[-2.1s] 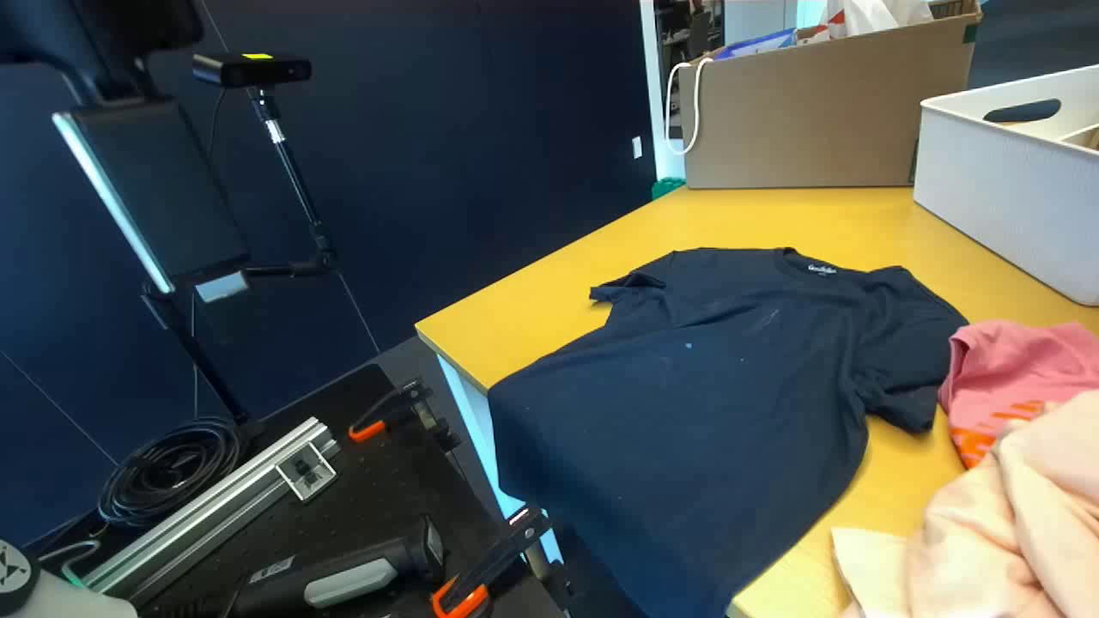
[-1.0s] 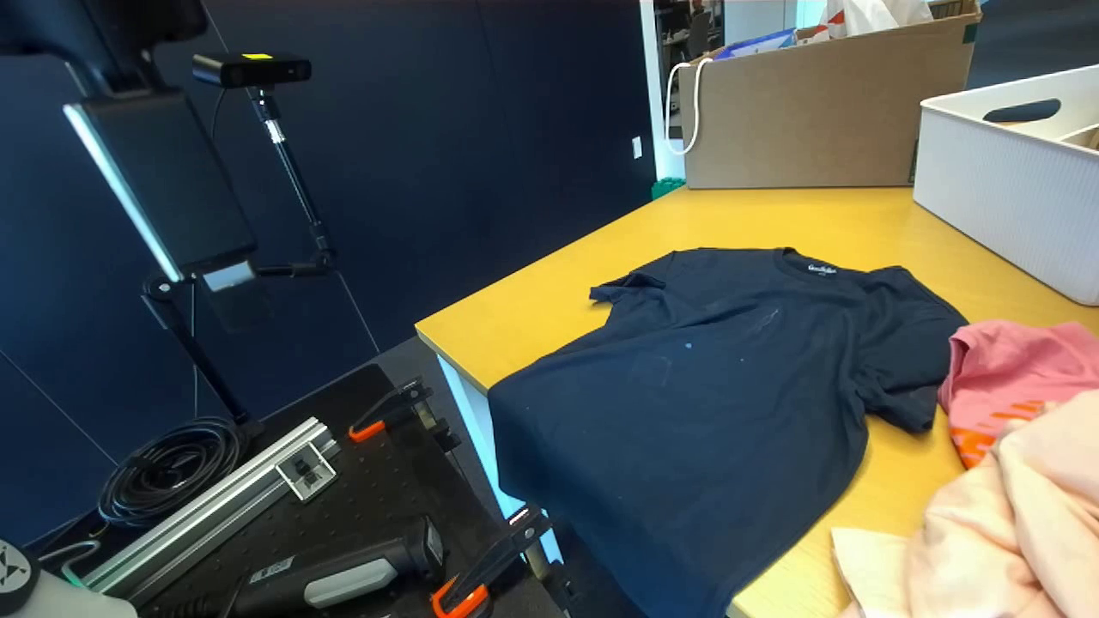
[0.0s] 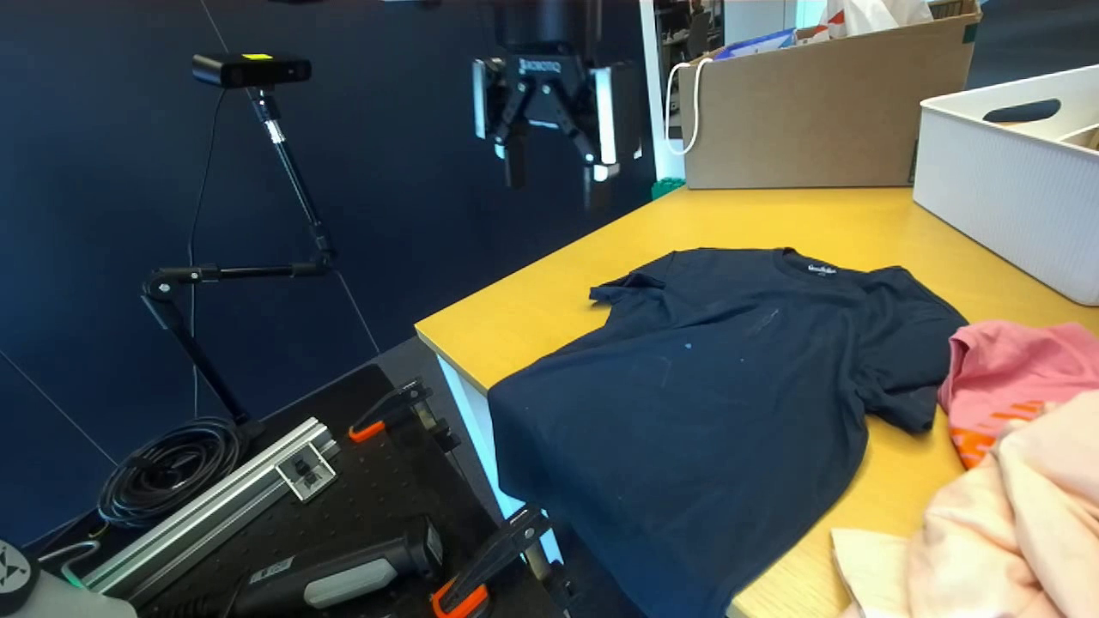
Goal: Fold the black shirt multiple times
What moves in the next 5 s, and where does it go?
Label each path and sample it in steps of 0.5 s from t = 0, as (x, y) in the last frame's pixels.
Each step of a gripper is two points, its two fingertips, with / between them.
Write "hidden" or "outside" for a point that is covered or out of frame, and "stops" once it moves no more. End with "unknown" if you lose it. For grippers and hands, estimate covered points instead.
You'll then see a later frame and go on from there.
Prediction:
black t-shirt: (711, 398) (711, 398) (711, 398) (711, 398) (711, 398) (710, 396) (706, 394) (701, 392) (674, 374) (642, 352) (609, 331)
gripper: (588, 206)/(515, 186) (697, 225)/(624, 211) (703, 217)/(632, 204) (700, 233)/(637, 219) (686, 297)/(629, 285) (691, 265)/(636, 268) (709, 285)/(653, 287) (693, 281)/(656, 284) (637, 257)/(632, 258) (610, 201)/(607, 202) (645, 164)/(642, 165)

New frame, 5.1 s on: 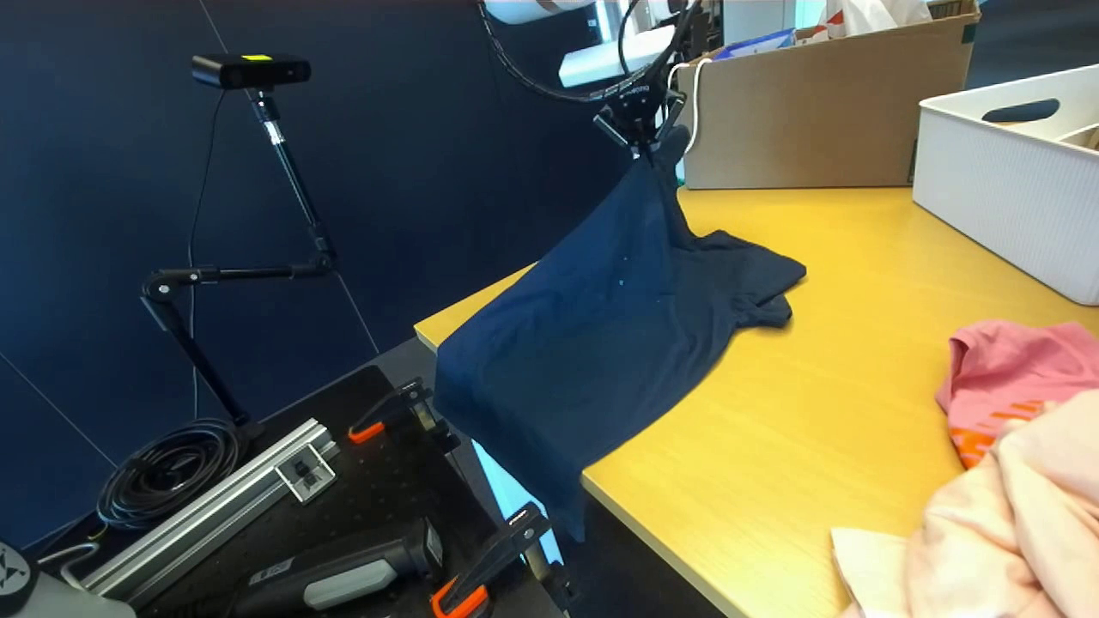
black t-shirt: (604, 328) (614, 345) (622, 361) (623, 361) (623, 362) (623, 362) (623, 362) (624, 361) (638, 345) (663, 316) (693, 272)
gripper: (654, 166)/(651, 167) (743, 223)/(739, 222) (737, 248)/(719, 244) (730, 176)/(676, 168) (752, 211)/(688, 198) (766, 270)/(705, 251) (760, 292)/(714, 275) (750, 286)/(737, 281) (758, 242)/(753, 241) (764, 136)/(758, 136) (735, 68)/(729, 68)

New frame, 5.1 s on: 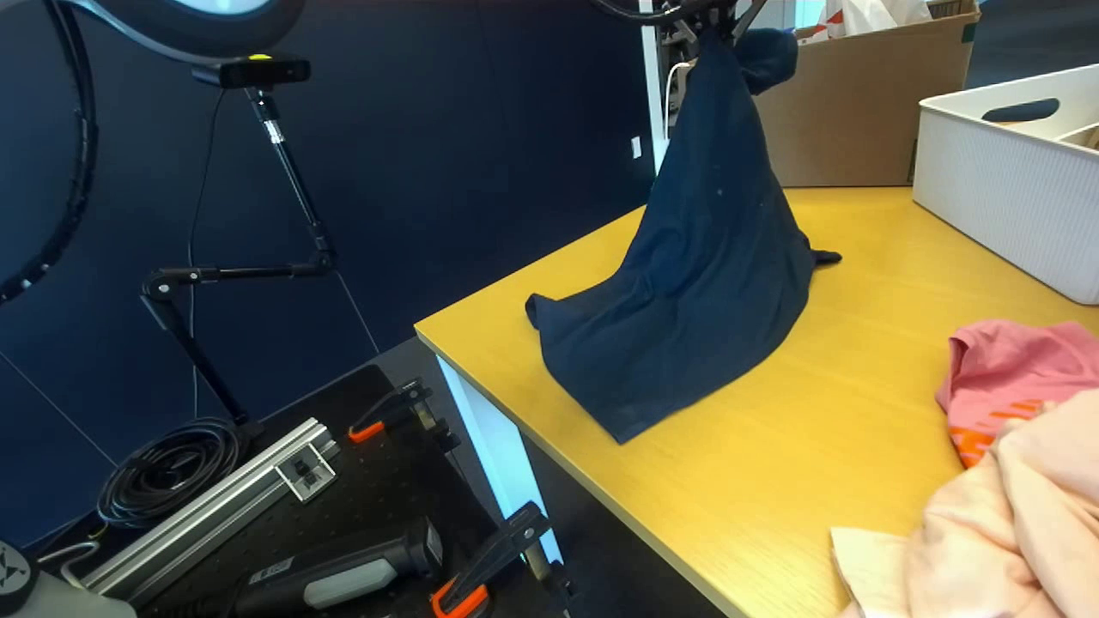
black t-shirt: (697, 266) (687, 284) (678, 300) (671, 306) (649, 321) (608, 359) (592, 382) stops
gripper: (726, 67)/(720, 68) (679, 115)/(674, 114) (670, 154)/(665, 154) (645, 181)/(641, 181) (604, 205)/(600, 204) (534, 258)/(530, 256) (508, 376)/(485, 353) (518, 380)/(464, 334) (616, 211)/(543, 192) (663, 275)/(596, 250) (697, 331)/(632, 309)

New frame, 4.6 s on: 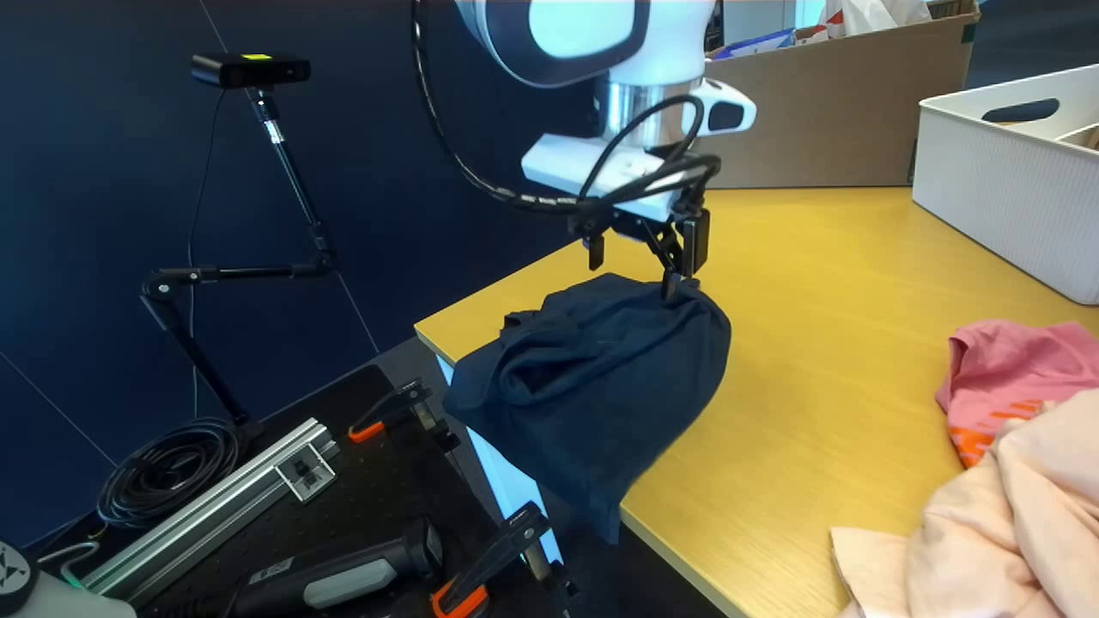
black t-shirt: (594, 386) (594, 386) (594, 386) (605, 381) (650, 374) (668, 370) (676, 366) (683, 362) (686, 378) (689, 388) (689, 388)
gripper: (663, 295)/(598, 269) (709, 332)/(644, 312) (742, 331)/(677, 316) (746, 325)/(707, 316) (770, 318)/(766, 317) (868, 287)/(862, 286) (760, 232)/(755, 231) (641, 260)/(638, 259) (649, 316)/(645, 315) (667, 324)/(639, 313) (677, 318)/(619, 297)

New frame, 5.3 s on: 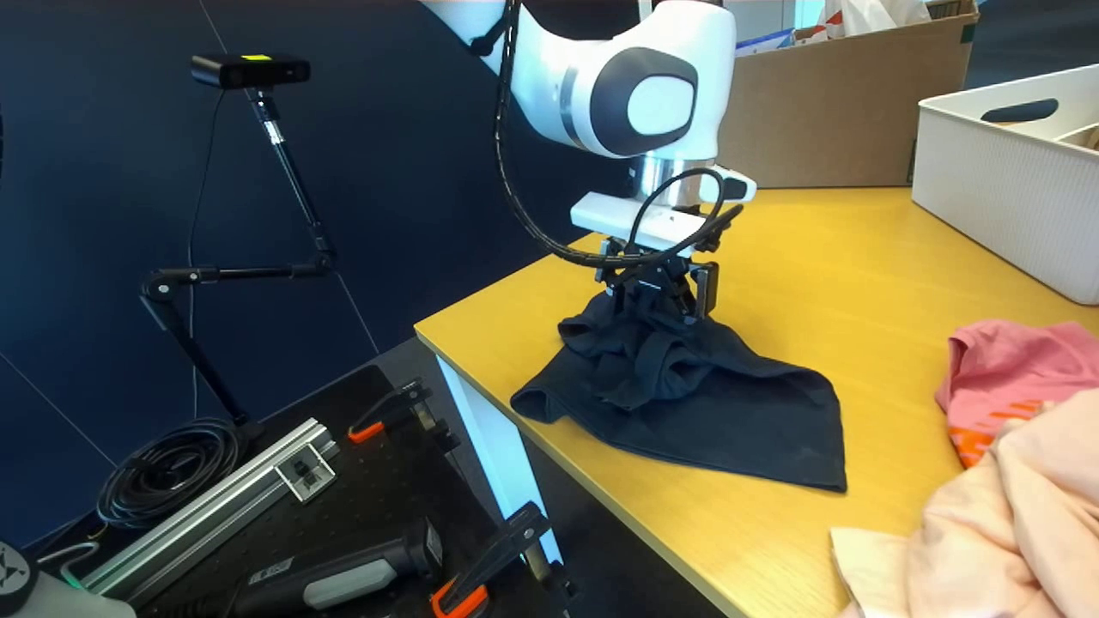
black t-shirt: (689, 388) (720, 386) (758, 370) (758, 347) (756, 340) stops
gripper: (676, 337)/(618, 314) (716, 348)/(654, 333) (763, 324)/(697, 316) (761, 289)/(699, 287) (729, 233)/(668, 235) (671, 233)/(610, 233) (618, 233)/(557, 234) (608, 253)/(548, 252) (651, 332)/(583, 327) (672, 372)/(606, 371) (660, 356)/(605, 362)

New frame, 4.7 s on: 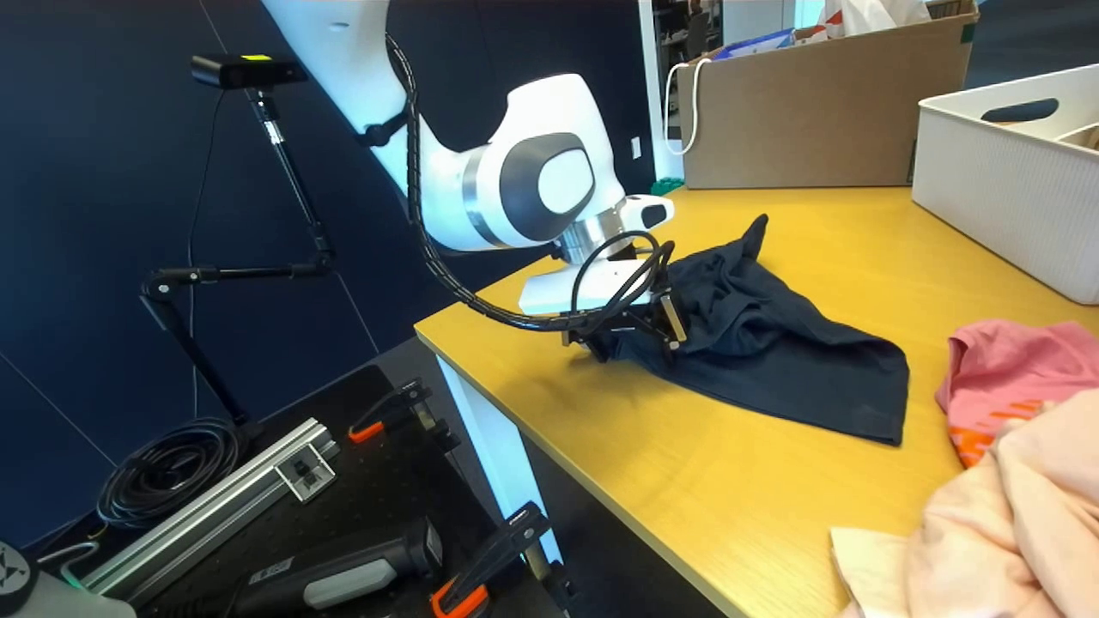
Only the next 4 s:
black t-shirt: (754, 340) (743, 337) (720, 336) (707, 333) (726, 327) (776, 321) (785, 324) (784, 331) (783, 335)
gripper: (669, 361)/(605, 364) (654, 355)/(615, 361) (622, 338)/(614, 339) (616, 285)/(608, 287) (693, 222)/(683, 225) (793, 223)/(781, 225) (832, 313)/(820, 312) (825, 333)/(798, 330) (775, 261)/(709, 252)

